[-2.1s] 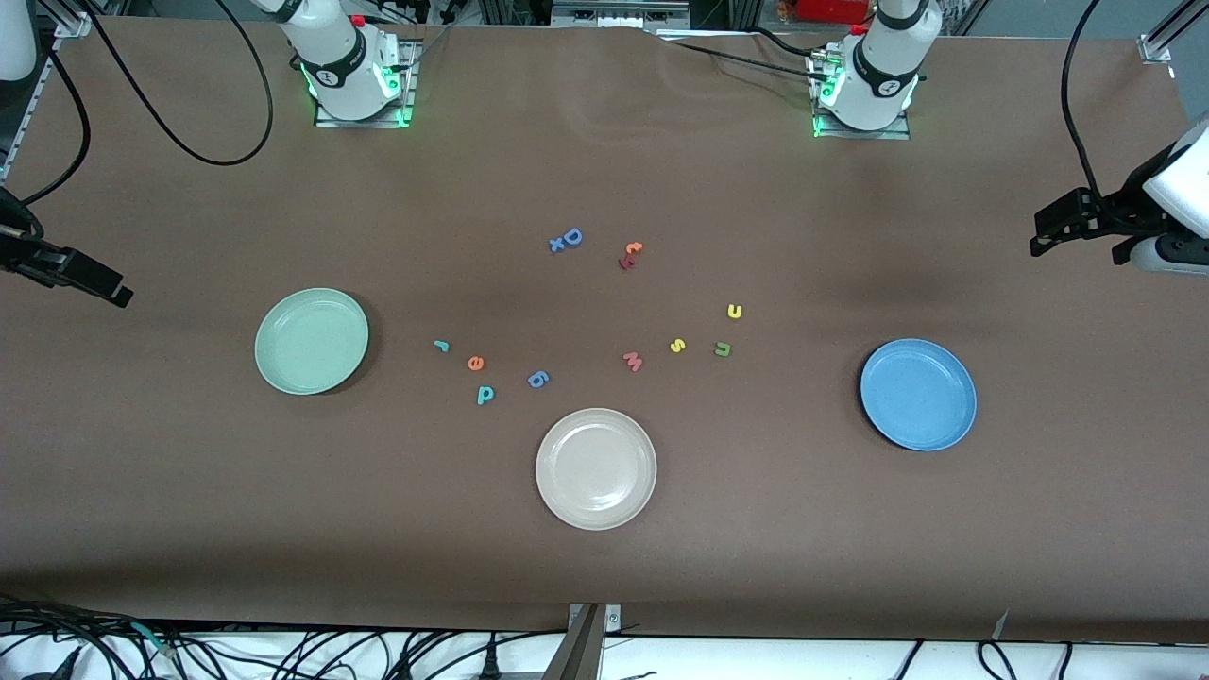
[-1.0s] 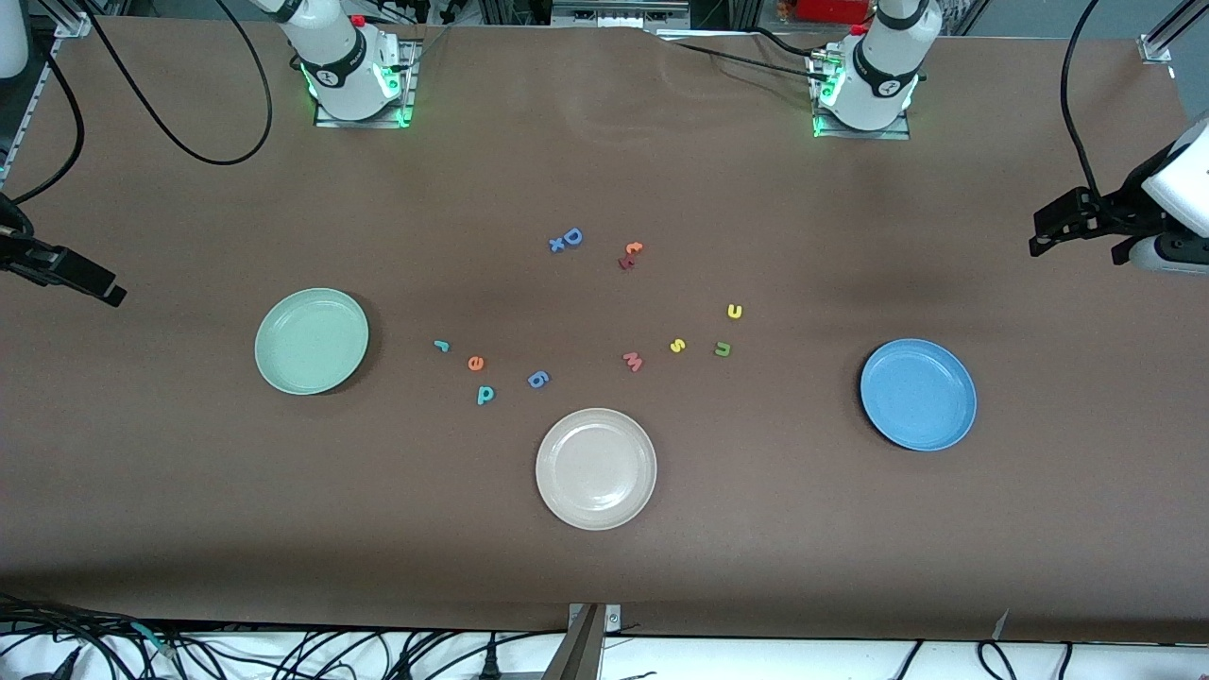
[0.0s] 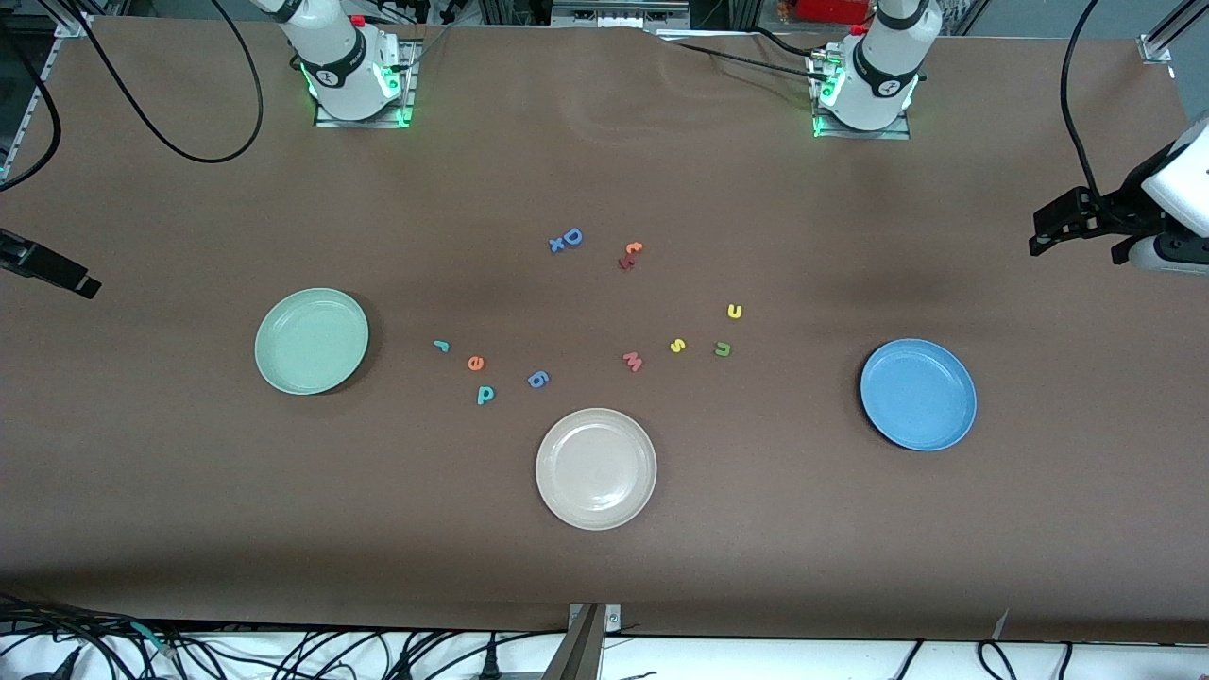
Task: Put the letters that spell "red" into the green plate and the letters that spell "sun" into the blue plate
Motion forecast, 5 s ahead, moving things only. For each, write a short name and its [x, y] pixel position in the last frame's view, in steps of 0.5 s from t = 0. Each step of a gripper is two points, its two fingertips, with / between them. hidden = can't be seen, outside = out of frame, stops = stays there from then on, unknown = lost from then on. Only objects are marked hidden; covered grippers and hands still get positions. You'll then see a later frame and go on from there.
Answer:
robot's left gripper: [1032, 249]/[1108, 256] [1031, 247]/[1107, 255] [1031, 247]/[1107, 254] [1031, 246]/[1107, 254] [1031, 246]/[1106, 253] [1031, 246]/[1106, 253] [1031, 246]/[1106, 253] [1030, 245]/[1106, 253] [1029, 245]/[1105, 253] [1027, 246]/[1102, 254] [1006, 250]/[1080, 260]
robot's right gripper: [31, 269]/[94, 291] [37, 266]/[99, 289] [37, 267]/[99, 289] [42, 269]/[105, 291] [53, 275]/[114, 296] [57, 276]/[119, 298] [58, 276]/[120, 298] [61, 277]/[124, 298] [62, 277]/[124, 298] [147, 304]/[209, 325] [315, 342]/[369, 361]

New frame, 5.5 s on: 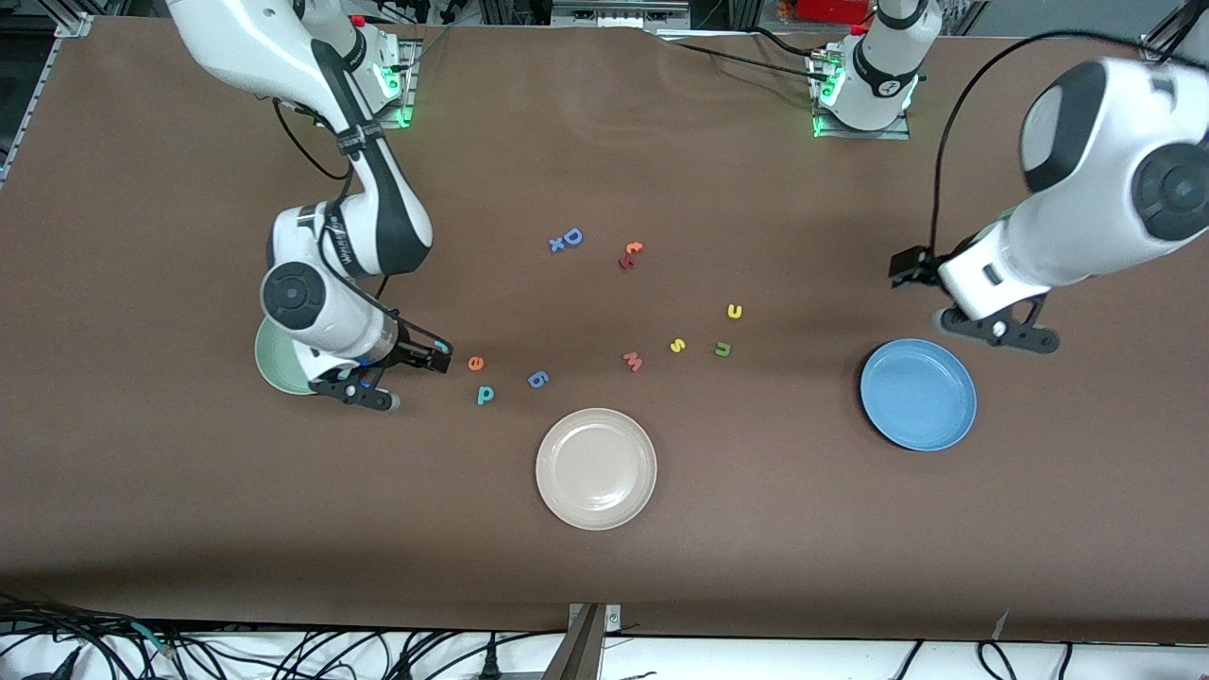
teal letter r: [442, 346] hidden hidden hidden [461, 306] stops
robot's left gripper: [897, 281]/[960, 296] [829, 319]/[888, 331] [785, 337]/[840, 351] [744, 327]/[794, 343] [727, 310]/[774, 326] [724, 304]/[769, 321] [705, 294]/[749, 310] [707, 299]/[750, 314] [712, 304]/[744, 315] [715, 307]/[741, 315] [722, 311]/[743, 318]
robot's right gripper: [389, 353]/[438, 367] [405, 344]/[451, 355] [423, 346]/[453, 354] [428, 348]/[448, 354] [438, 351]/[440, 352] [455, 342]/[457, 342] [458, 352]/[481, 360] [455, 359]/[493, 370] [468, 366]/[484, 370] [454, 361]/[469, 366] [346, 342]/[362, 344]

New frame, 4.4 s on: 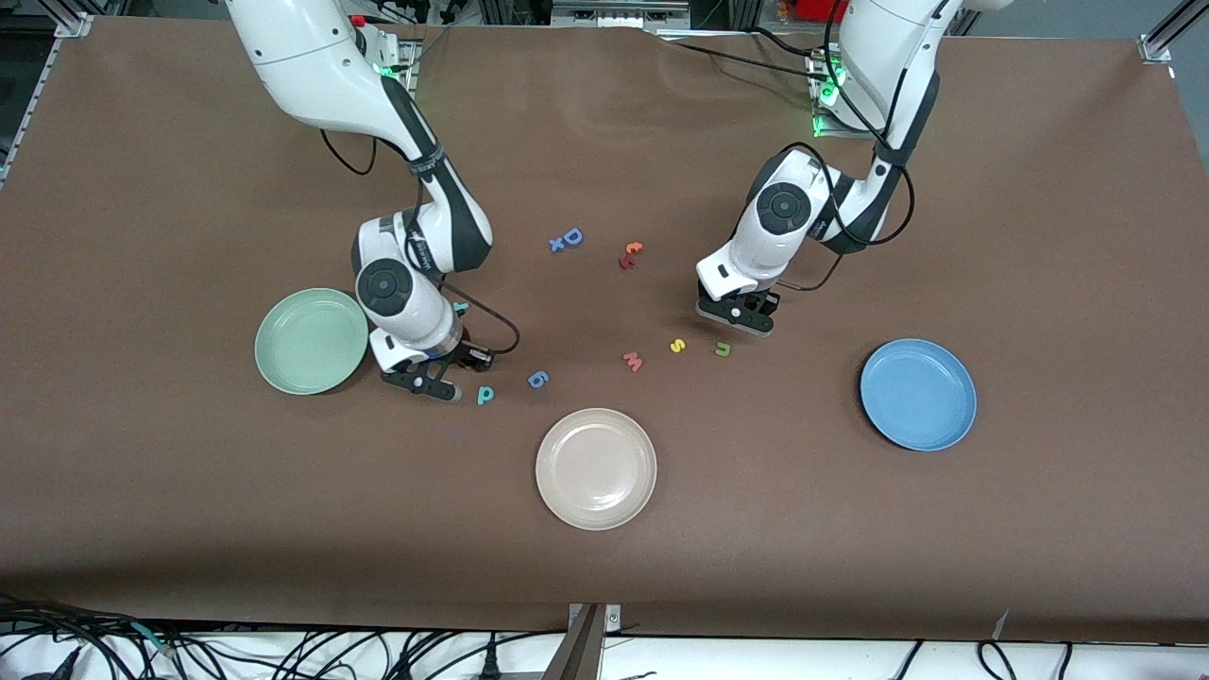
robot's left gripper: [714, 306]/[740, 315] [720, 310]/[743, 318] [725, 313]/[743, 318] [728, 314]/[741, 318] [756, 330]/[769, 335] [818, 338]/[832, 343] [889, 360]/[903, 366] [900, 384]/[914, 390] [895, 393]/[911, 401] [885, 389]/[933, 413] [846, 384]/[893, 407]
robot's right gripper: [462, 363]/[478, 367] [364, 344]/[380, 347] [301, 336]/[317, 337] [284, 337]/[322, 340] [341, 332]/[390, 342] [408, 316]/[454, 331] [430, 306]/[473, 321] [445, 295]/[484, 308] [447, 295]/[483, 306] [439, 298]/[478, 310] [435, 301]/[474, 312]

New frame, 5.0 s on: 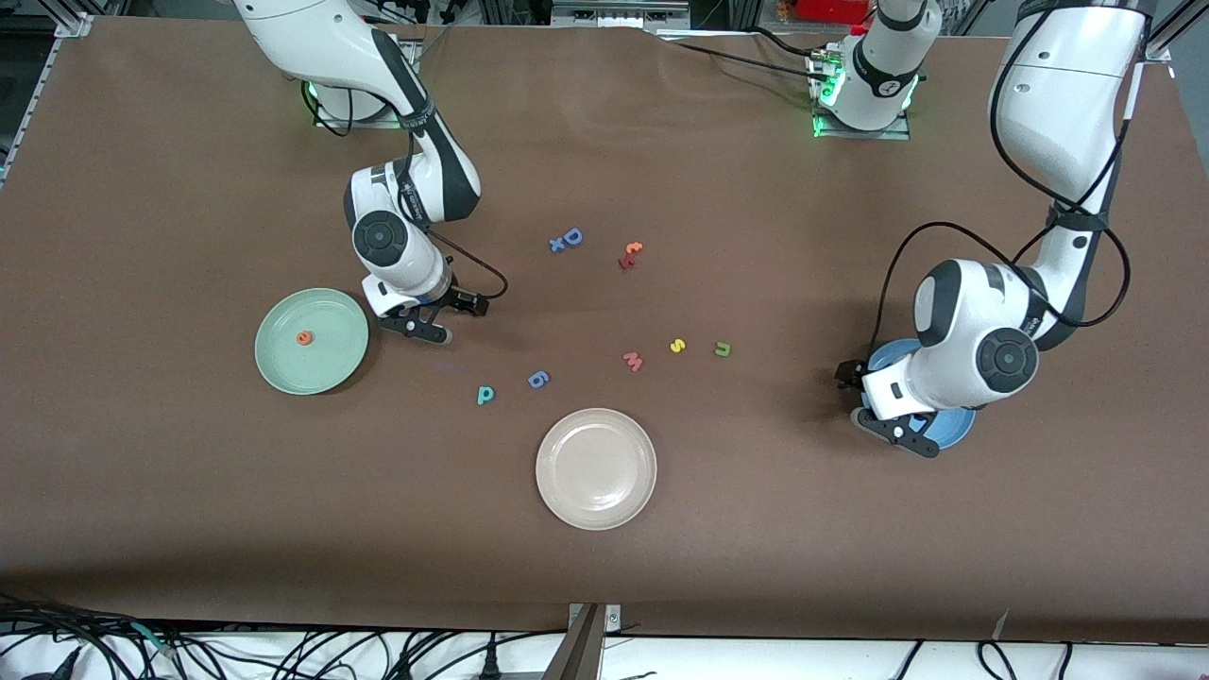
robot's left gripper: [844, 383]/[891, 406] [780, 374]/[828, 392] [742, 365]/[789, 378] [714, 349]/[763, 360] [711, 347]/[759, 357] [697, 337]/[744, 346] [699, 338]/[745, 347] [705, 341]/[744, 349] [706, 343]/[736, 348] stops
robot's right gripper: [435, 301]/[474, 312] [442, 304]/[470, 312] [450, 307]/[464, 310] [450, 307]/[463, 310] [424, 304]/[438, 308] [326, 309]/[341, 311] [316, 320]/[331, 323] [294, 337]/[336, 344] [337, 357]/[384, 367] [418, 378]/[464, 392] [453, 387]/[495, 403]

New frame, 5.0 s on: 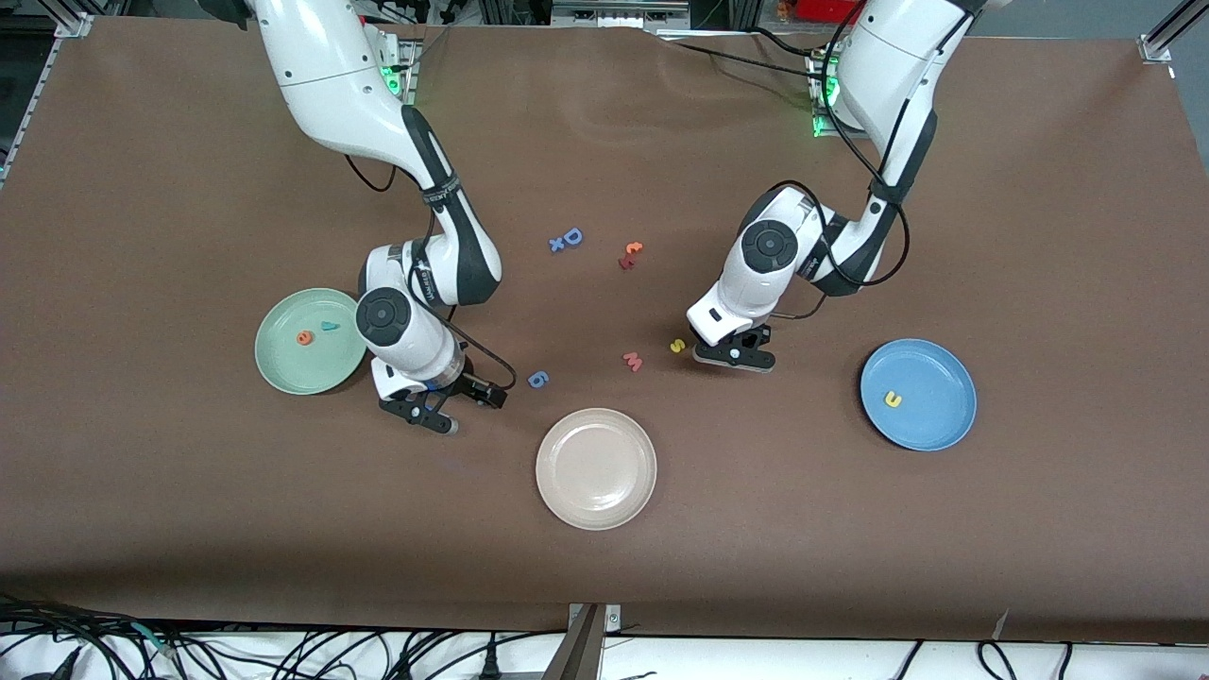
robot's left gripper: [714, 346]/[728, 348] [714, 346]/[728, 348] [719, 348]/[732, 350] [773, 358]/[787, 362] [852, 371]/[866, 377] [890, 377]/[904, 385] [908, 380]/[938, 400] [873, 375]/[921, 403] [804, 362]/[852, 384] [731, 345]/[781, 353] [697, 360]/[746, 352]
robot's right gripper: [453, 387]/[495, 403] [460, 391]/[493, 404] [469, 395]/[487, 403] [472, 397]/[485, 402] [467, 393]/[480, 398] [430, 388]/[444, 393] [317, 360]/[334, 363] [301, 319]/[316, 322] [294, 314]/[315, 317] [240, 320]/[289, 330] [164, 311]/[217, 322]

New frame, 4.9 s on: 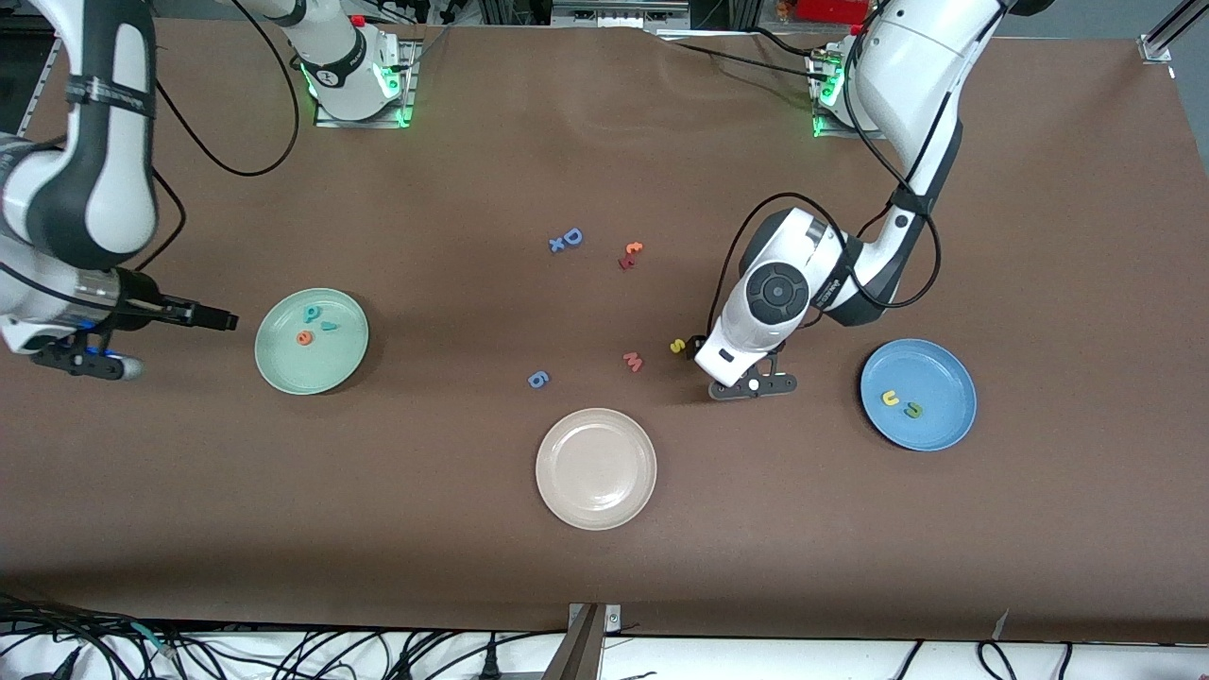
robot's left gripper: [703, 355]/[753, 350] [675, 358]/[723, 349] [658, 355]/[705, 345] [658, 352]/[704, 343] [658, 349]/[698, 341] [664, 349]/[694, 344] [666, 349]/[689, 345] [666, 349]/[686, 345] [668, 348]/[684, 346] stops
robot's right gripper: [180, 312]/[232, 323] [142, 311]/[197, 322] [77, 285]/[140, 296] [65, 279]/[130, 290] [81, 290]/[145, 300] [49, 278]/[115, 287] [63, 288]/[126, 296] stops

